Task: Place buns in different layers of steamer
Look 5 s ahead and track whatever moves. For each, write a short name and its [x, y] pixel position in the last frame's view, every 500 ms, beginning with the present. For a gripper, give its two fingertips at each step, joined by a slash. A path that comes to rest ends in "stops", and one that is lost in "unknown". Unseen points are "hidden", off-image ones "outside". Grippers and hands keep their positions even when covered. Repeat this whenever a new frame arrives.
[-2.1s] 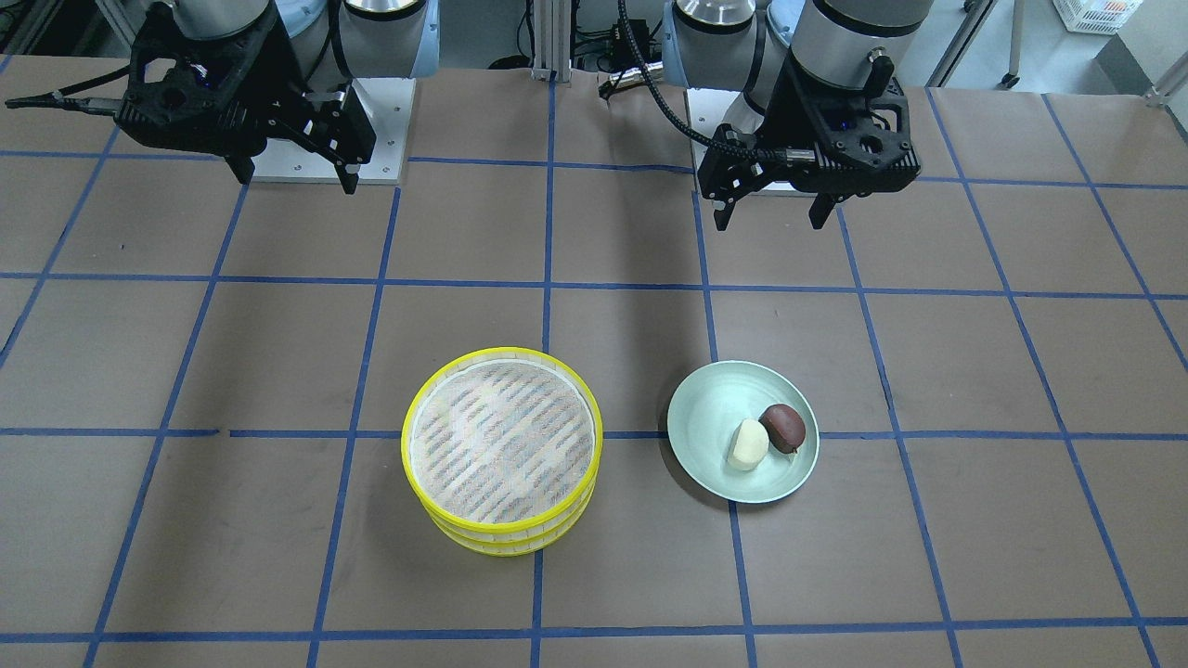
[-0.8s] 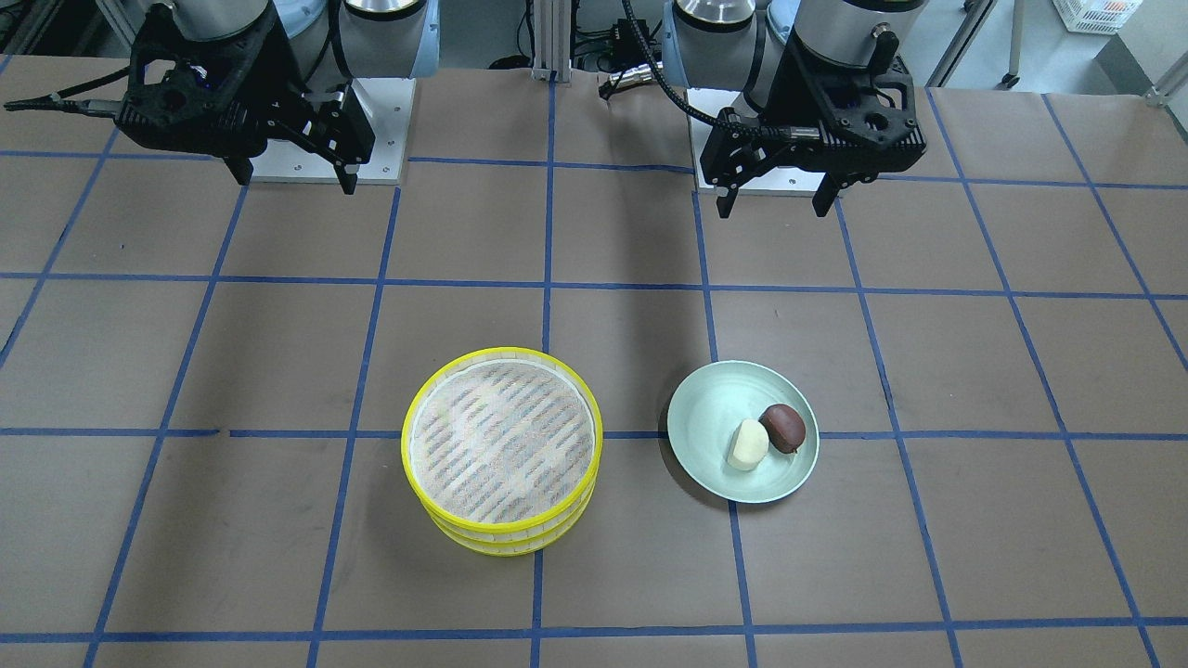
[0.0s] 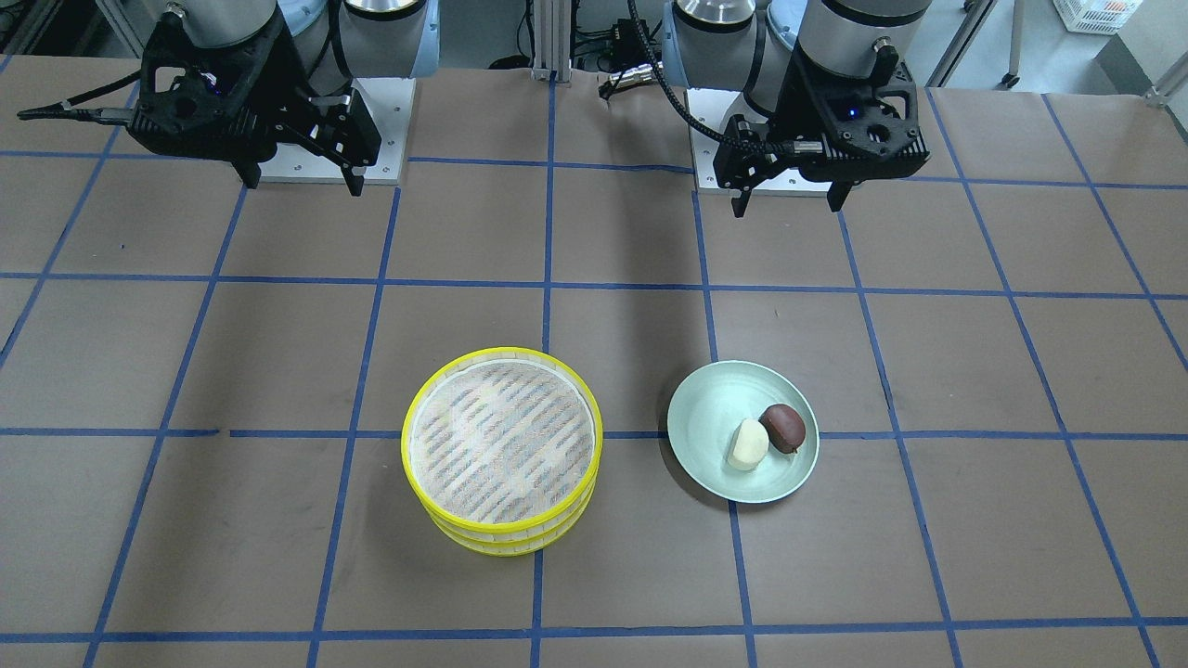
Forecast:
robot's left gripper: [825, 210]/[739, 215] [834, 225]/[747, 228] [875, 273]/[790, 260] [856, 324]/[781, 297] [824, 366]/[758, 326] [812, 416]/[750, 374] [797, 441]/[740, 401] [788, 452]/[732, 412] [779, 469]/[724, 429] [759, 476]/[709, 436] [768, 474]/[722, 437]
robot's right gripper: [355, 191]/[260, 184] [353, 192]/[258, 184] [353, 192]/[258, 184] [353, 192]/[258, 184] [353, 192]/[258, 184] [353, 193]/[258, 185] [373, 288]/[284, 279] [406, 414]/[327, 402] [452, 444]/[381, 434] [445, 438]/[404, 436] [421, 412]/[414, 411]

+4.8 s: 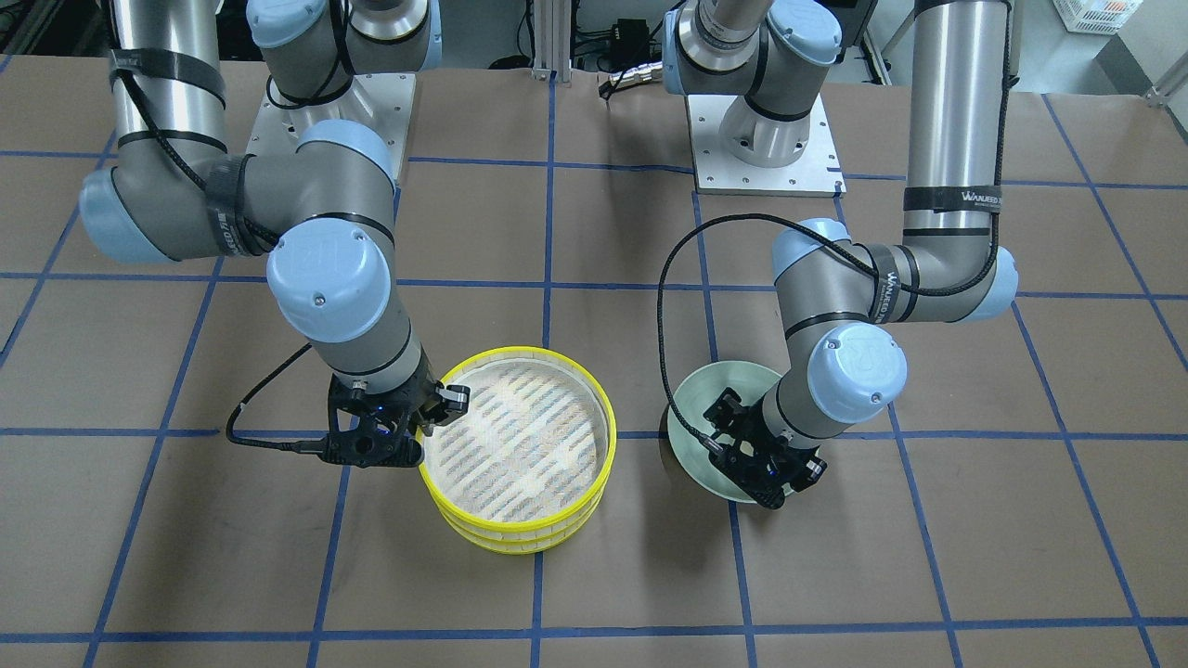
yellow-rimmed steamer layer: [516, 442] [498, 397] [439, 316] [388, 244] [386, 233] [385, 243] [384, 253] [382, 263] [436, 322] [490, 381] [521, 415]
white bun: hidden hidden hidden [661, 464] [577, 456] [571, 466] [566, 477] [561, 488] hidden hidden hidden
robot's left gripper: [764, 475]/[715, 436] [766, 464]/[738, 442] [758, 458]/[751, 454] [671, 464]/[667, 462] [574, 459]/[570, 457] [571, 448]/[545, 433] [638, 447]/[568, 415] [771, 459]/[692, 442] [835, 422]/[760, 433] [805, 404]/[742, 429] [803, 405]/[745, 432]
robot's right gripper: [430, 427]/[415, 426] [406, 395]/[399, 395] [305, 314]/[297, 314] [279, 243]/[270, 244] [277, 237]/[269, 237] [276, 233]/[267, 234] [274, 233]/[265, 234] [277, 255]/[268, 255] [345, 340]/[338, 339] [412, 384]/[405, 383] [427, 397]/[420, 396]

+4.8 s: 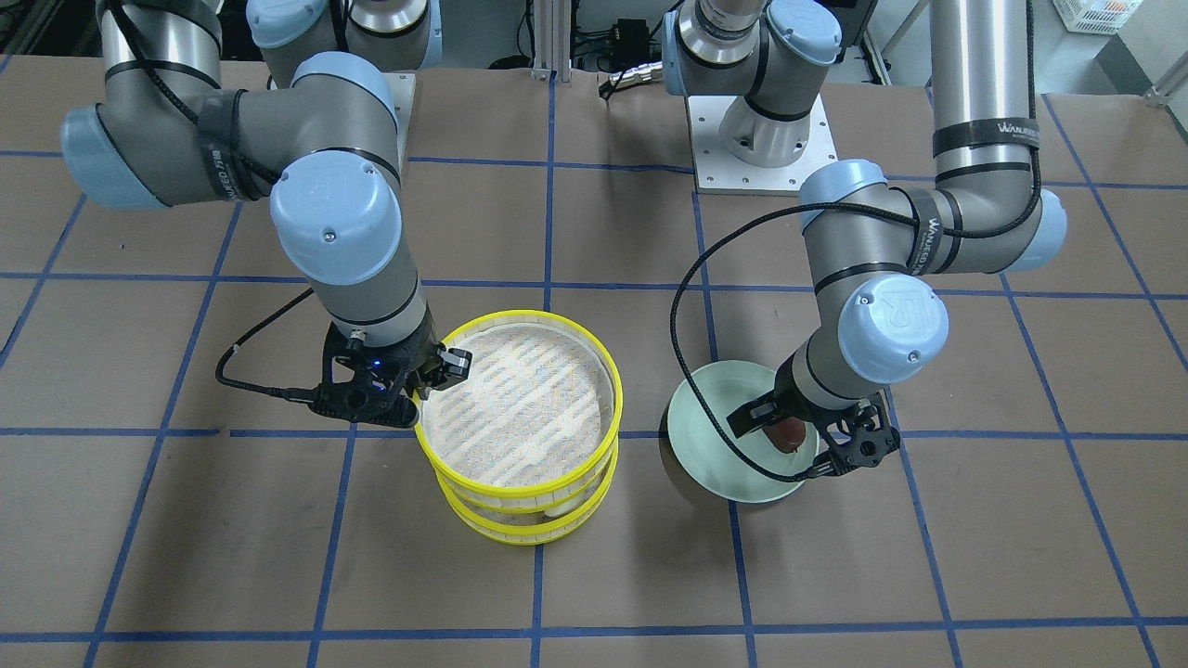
yellow-rimmed steamer layer: [518, 412] [524, 419] [530, 427] [532, 431] [531, 432] [530, 433] stops
brown bun: [783, 427] [783, 429] [783, 431] [782, 436] [778, 442] [779, 450] [776, 453] [749, 427] [722, 400] [654, 388] [588, 384]
robot's left gripper: [802, 401]/[742, 428] [801, 407]/[744, 435] [800, 409]/[743, 436] [799, 414]/[747, 440] [775, 432]/[765, 437] [776, 451]/[769, 455] [767, 446]/[761, 449] [742, 416]/[735, 418] [721, 389]/[714, 391] [667, 370]/[660, 371] [583, 372]/[576, 373]
robot's right gripper: [422, 390]/[415, 389] [423, 404]/[416, 403] [436, 413]/[429, 412] [440, 416]/[433, 415] [435, 416]/[429, 416] [434, 421]/[428, 420] [434, 423]/[427, 423] [429, 424]/[422, 423] [436, 424]/[410, 421] [418, 340]/[329, 334] [377, 210]/[281, 206]

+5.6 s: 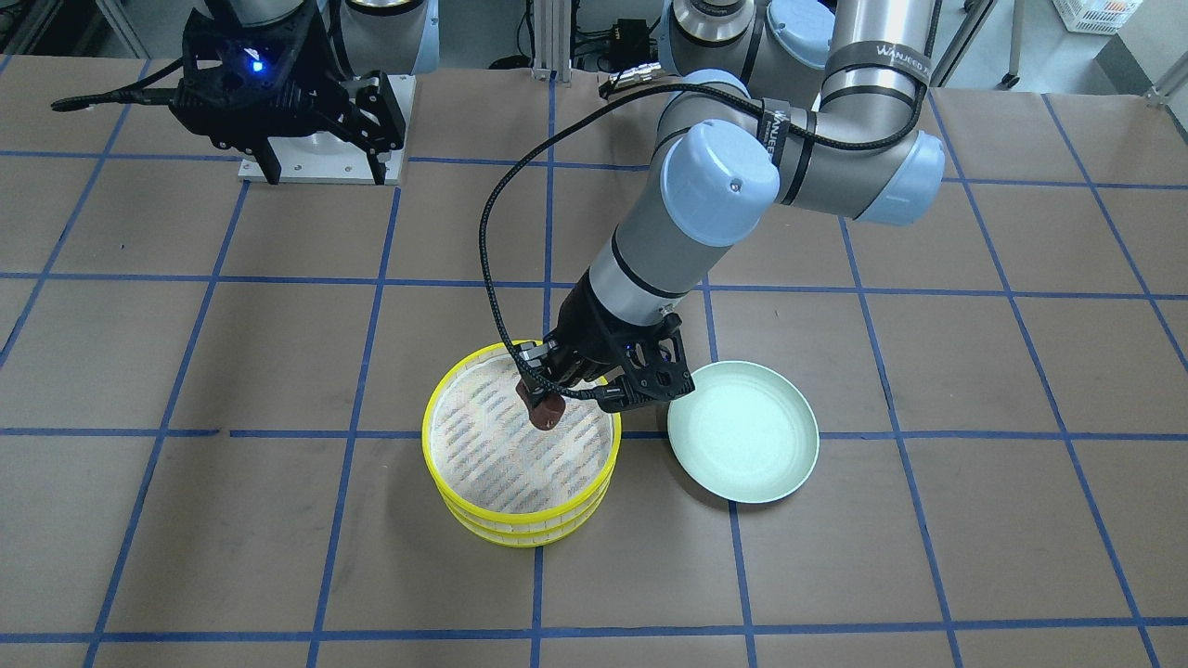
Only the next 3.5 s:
brown bun: [544, 408] [524, 430] [504, 452] [488, 469] stops
robot's left gripper: [545, 401]/[521, 406] [569, 394]/[500, 407] [566, 391]/[497, 406] [602, 386]/[527, 393] [720, 362]/[639, 362] [800, 305]/[715, 302] [843, 269]/[753, 261] [833, 232]/[744, 226]

